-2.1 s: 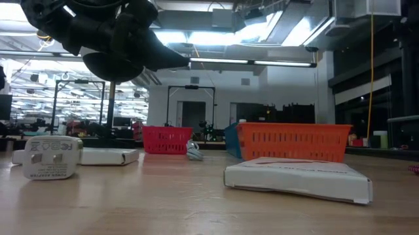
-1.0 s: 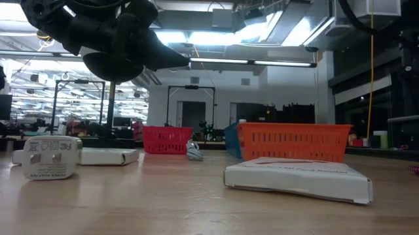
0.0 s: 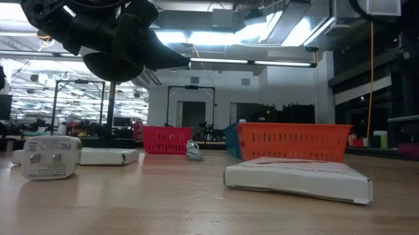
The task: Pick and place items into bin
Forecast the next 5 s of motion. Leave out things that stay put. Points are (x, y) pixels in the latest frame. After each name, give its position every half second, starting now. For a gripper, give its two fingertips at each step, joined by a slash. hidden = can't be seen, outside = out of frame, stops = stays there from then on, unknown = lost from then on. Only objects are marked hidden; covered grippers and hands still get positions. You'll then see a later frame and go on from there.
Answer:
pink coiled cable: (412, 150) (383, 74) (348, 63) (314, 52) (272, 37) (244, 44) (230, 45) (220, 44) (214, 46) (211, 50) (200, 56)
robot's left gripper: (188, 62)/(188, 62) (188, 65)/(188, 65) (187, 68)/(187, 68) (187, 67)/(187, 67) (189, 58)/(189, 58) (190, 56)/(190, 56) (194, 37)/(194, 36) (204, 31)/(204, 24) (216, 32)/(217, 27) (216, 35)/(216, 35) (206, 42)/(206, 42)
robot's right gripper: outside (383, 80)/(383, 80) (337, 56)/(337, 56) (306, 50)/(306, 50) (264, 36)/(264, 36) (238, 47)/(238, 47) (227, 46)/(227, 46) (214, 45)/(214, 45) (209, 48)/(209, 48) (209, 50)/(209, 51) (217, 51)/(217, 54)

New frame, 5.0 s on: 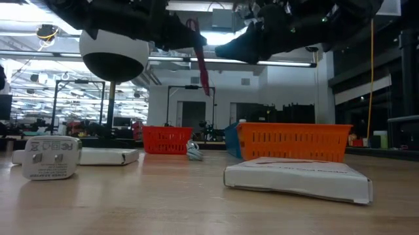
pink coiled cable: (200, 56) (181, 80) (179, 94) (176, 109) (173, 123) (170, 137) hidden hidden hidden hidden hidden
robot's left gripper: (206, 42)/(206, 42) (189, 69)/(189, 69) (182, 85)/(183, 85) (181, 98)/(181, 98) (182, 111)/(183, 110) (180, 114)/(183, 111) (178, 113)/(182, 111) (176, 93)/(177, 89) (167, 97)/(166, 97) (135, 105)/(135, 105) (95, 108)/(95, 108)
robot's right gripper: (217, 51)/(217, 54) (241, 65)/(242, 66) (242, 66)/(242, 66) (241, 64)/(241, 64) (241, 64)/(241, 64) (241, 64)/(241, 64) (241, 64)/(241, 64) (241, 64)/(241, 64) (241, 64)/(241, 64) (229, 50)/(229, 50) (197, 67)/(197, 67)

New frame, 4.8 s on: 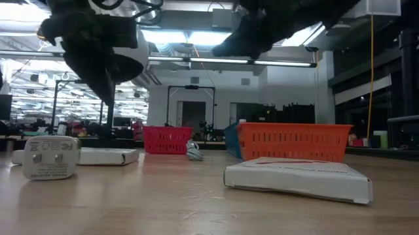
flat white product box: (76, 157) (76, 157) (76, 157) (76, 157) (76, 157) (76, 157) (76, 157) (76, 157) (79, 155) (82, 152) (85, 149)
robot's left gripper: (110, 104)/(110, 104) (66, 113)/(66, 113) (51, 120)/(51, 119) (58, 119)/(58, 119) (62, 119)/(62, 119) (54, 131)/(54, 131) (63, 134)/(63, 134) (62, 143)/(62, 143) (59, 146)/(59, 146) (61, 153)/(60, 153) (63, 153)/(63, 153)
robot's right gripper: (212, 53)/(212, 53) (175, 80)/(175, 80) (161, 95)/(162, 94) (151, 101)/(156, 99) (142, 82)/(151, 83) (126, 90)/(136, 90) (126, 122)/(135, 115) (126, 122)/(135, 115) (126, 122)/(136, 115) (126, 122)/(134, 114) (130, 139)/(137, 125)

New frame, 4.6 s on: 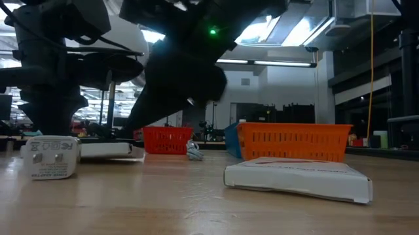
flat white product box: (83, 151) (85, 149) (88, 146) (90, 143) (94, 138) (132, 132) (172, 86) (201, 72) (228, 74) (247, 96) (255, 112)
robot's left gripper: (60, 153)/(60, 153) (62, 153)/(62, 153) (61, 153)/(61, 153) (63, 152)/(62, 152) (74, 143)/(74, 143) (102, 110)/(102, 110) (134, 89)/(134, 89) (145, 69)/(145, 69) (158, 59)/(157, 59) stops
robot's right gripper: (128, 123)/(133, 111) (129, 145)/(137, 130) (126, 152)/(132, 133) (124, 145)/(127, 133) (130, 133)/(130, 132) (160, 119)/(160, 118) (194, 77)/(194, 76) (218, 62)/(218, 62) (242, 68)/(243, 68) (261, 90)/(262, 90) (266, 103)/(267, 103)

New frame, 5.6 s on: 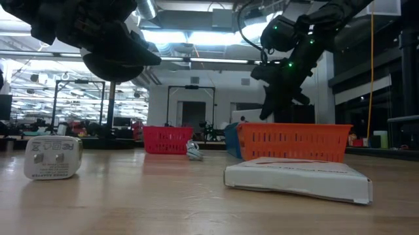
robot's left gripper: (159, 62)/(159, 62) (159, 61)/(159, 61) (159, 61)/(159, 61) (159, 61)/(159, 61) (159, 62)/(159, 62) (158, 63)/(158, 63) (158, 68)/(158, 68) (158, 77)/(158, 77) (158, 78)/(158, 78) (153, 95)/(153, 95) (182, 92)/(182, 93)
robot's right gripper: (262, 118)/(262, 119) (261, 122)/(262, 123) (260, 131)/(262, 132) (263, 133)/(267, 133) (260, 123)/(268, 122) (254, 113)/(262, 112) (233, 81)/(234, 81) (236, 73)/(236, 73) (233, 67)/(233, 67) stops

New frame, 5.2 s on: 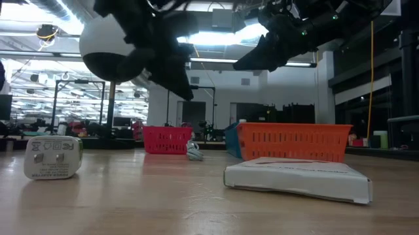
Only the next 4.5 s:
white coiled cable: (194, 151) (194, 151) (194, 151) (194, 152) (196, 152) (198, 120) (186, 84) (185, 67) (186, 70) (176, 98)
robot's left gripper: (190, 98)/(190, 99) (192, 120)/(191, 121) (198, 123)/(190, 128) (195, 150)/(185, 157) (189, 157)/(188, 157) (191, 126)/(190, 127) (180, 94)/(179, 94) (183, 76)/(182, 76) (188, 74)/(188, 74) (174, 103)/(174, 103)
robot's right gripper: (233, 66)/(234, 66) (235, 70)/(235, 70) (235, 70)/(235, 70) (235, 70)/(235, 71) stops

